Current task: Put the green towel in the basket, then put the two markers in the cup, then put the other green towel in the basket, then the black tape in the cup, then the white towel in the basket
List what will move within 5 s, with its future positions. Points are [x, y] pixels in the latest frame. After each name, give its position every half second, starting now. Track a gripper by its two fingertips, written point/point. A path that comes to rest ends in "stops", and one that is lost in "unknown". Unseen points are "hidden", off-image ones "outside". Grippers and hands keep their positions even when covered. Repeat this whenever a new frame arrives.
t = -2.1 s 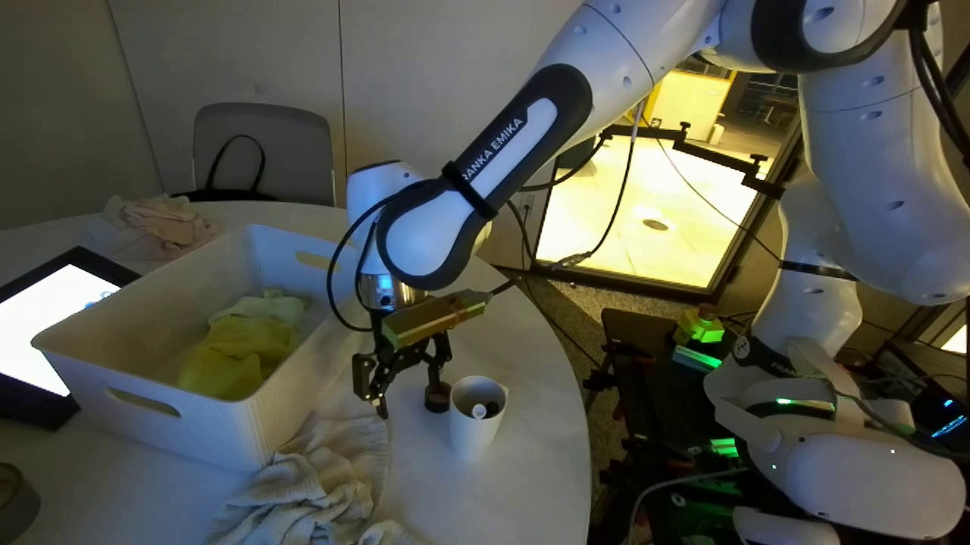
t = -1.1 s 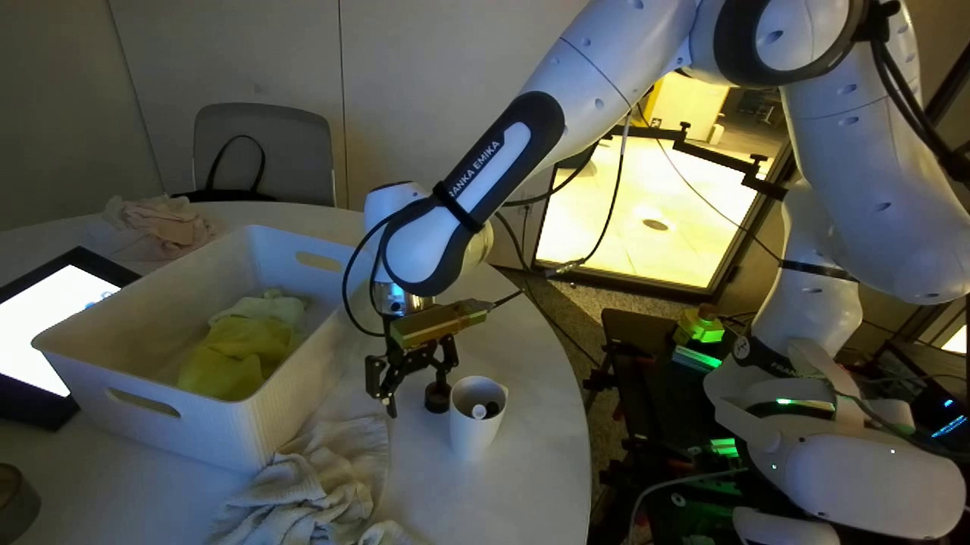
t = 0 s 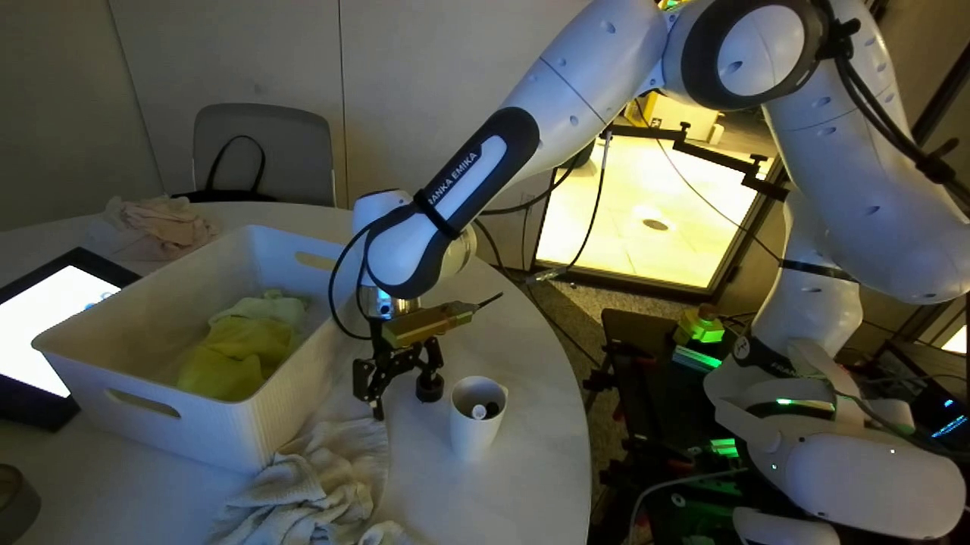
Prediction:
black tape roll: [429, 388] [420, 393] [401, 404] [395, 409] [393, 411] [398, 393] [415, 368] [444, 362] [472, 375] [486, 388] [497, 394]
gripper: [426, 394]/[382, 416] [418, 401]/[384, 419] [397, 413]/[387, 419] [392, 417]/[387, 420] [389, 421]/[384, 424] [394, 402]/[389, 404] [411, 375]/[406, 377] [439, 368]/[434, 370] [470, 382]/[466, 385] [483, 395]/[480, 398] [496, 402]/[493, 405]

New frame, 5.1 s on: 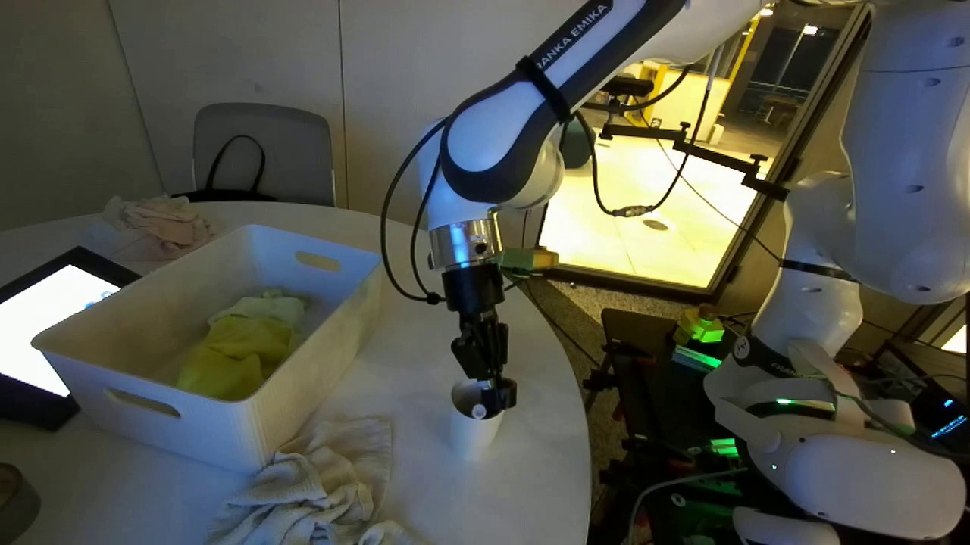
black tape roll: [499, 395] [496, 391] [487, 394] [483, 397] [482, 400] stops
gripper: [497, 402]/[495, 404] [497, 397]/[495, 399] [485, 401]/[482, 403] [482, 401]/[479, 403] [484, 394]/[474, 401] [481, 378]/[458, 392] [477, 377]/[458, 400] [454, 399]/[445, 445] [419, 436]/[414, 498] [388, 441]/[376, 504] [369, 425]/[351, 481]

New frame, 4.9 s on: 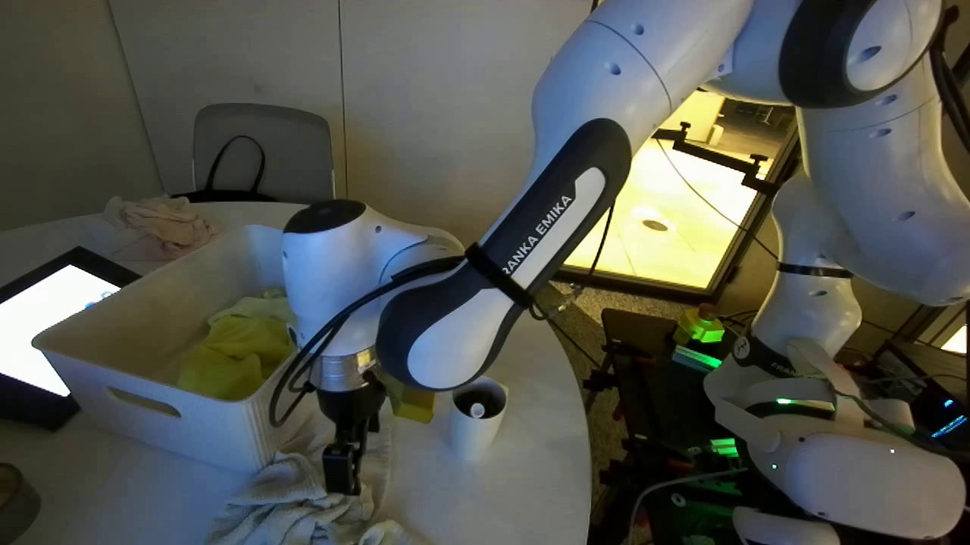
white towel: [314, 490] [314, 490] [314, 490] [314, 490] [323, 487] [326, 488] [333, 478] [346, 451] [343, 390] [326, 350] [321, 304]
gripper: [371, 430]/[354, 488] [369, 413]/[349, 464] [380, 415]/[361, 464] [382, 417]/[364, 466] [379, 425]/[369, 449] [369, 439]/[367, 442] [339, 395]/[336, 399] [326, 346]/[322, 349] [312, 278]/[308, 280] [305, 205]/[299, 206] [311, 155]/[306, 155]

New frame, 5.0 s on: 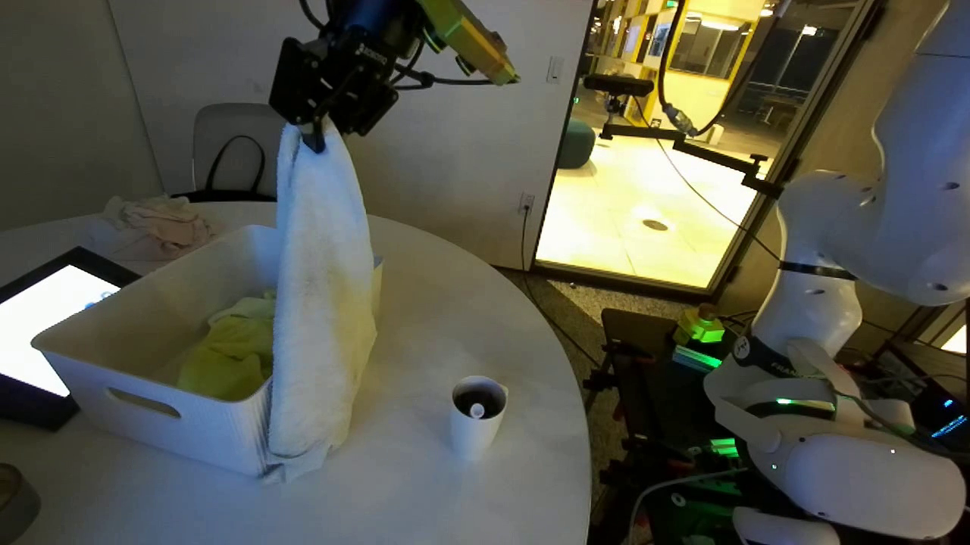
white towel: [321, 304] [306, 250] [278, 221] [246, 197] [237, 230] [240, 292] [239, 341] stops
gripper: [311, 155]/[306, 155] [281, 93]/[274, 90] [257, 7]/[248, 0] outside outside outside [219, 53]/[161, 15] [343, 129]/[257, 106] [415, 176]/[346, 182] [435, 260]/[388, 290] [419, 326]/[388, 366]

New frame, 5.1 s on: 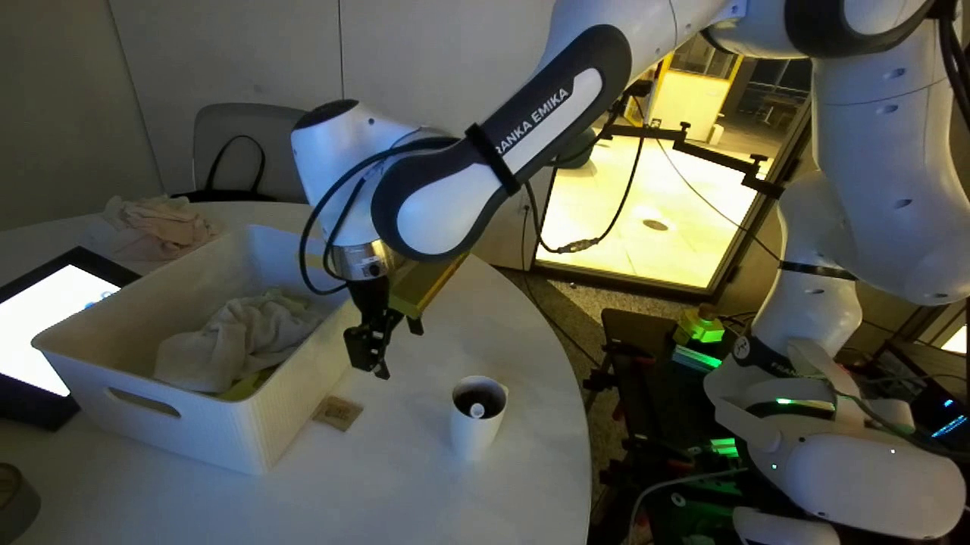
small brown packet: [338, 413] [338, 413] [338, 413] [338, 413] [338, 413] [338, 413] [336, 415] [333, 419] [332, 417] [337, 420] [333, 438]
gripper: [415, 332]/[385, 372] [392, 365]/[364, 407] [382, 398]/[362, 447] [363, 405]/[342, 456] [352, 406]/[329, 455] [345, 403]/[320, 449] [342, 401]/[315, 445] [333, 412]/[319, 436] [327, 421]/[323, 427] [343, 417]/[339, 425] [372, 404]/[368, 410]

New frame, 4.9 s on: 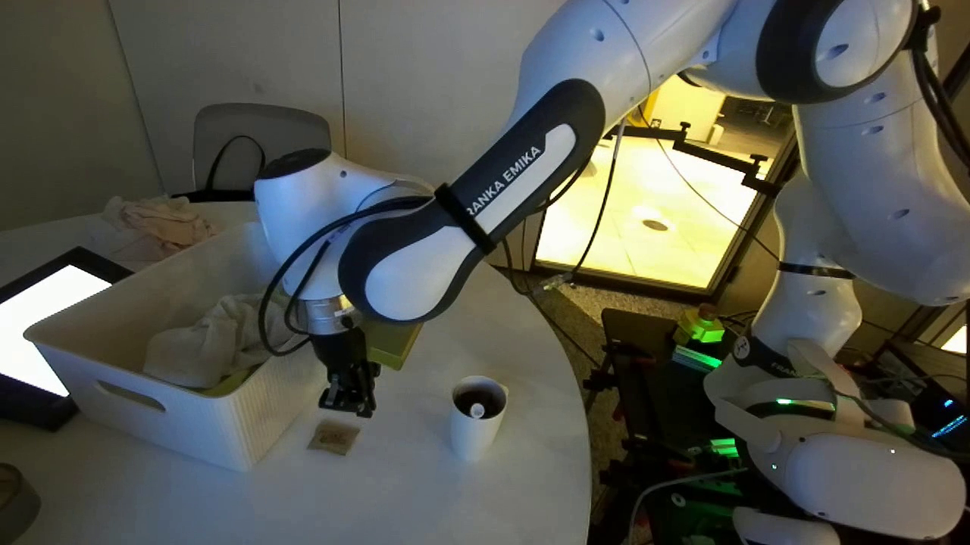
small brown packet: [333, 438] [333, 438] [333, 438] [333, 438] [333, 438] [333, 438] [333, 438] [336, 436] [340, 433] [351, 423] [370, 406]
gripper: [368, 406]/[365, 412] [381, 402]/[372, 420] [377, 411]/[353, 458] [354, 423]/[327, 475] [341, 423]/[314, 475] [338, 413]/[309, 461] [340, 413]/[312, 459] [337, 423]/[322, 448] [335, 433]/[332, 440] [346, 431]/[343, 438] [364, 415]/[361, 421]

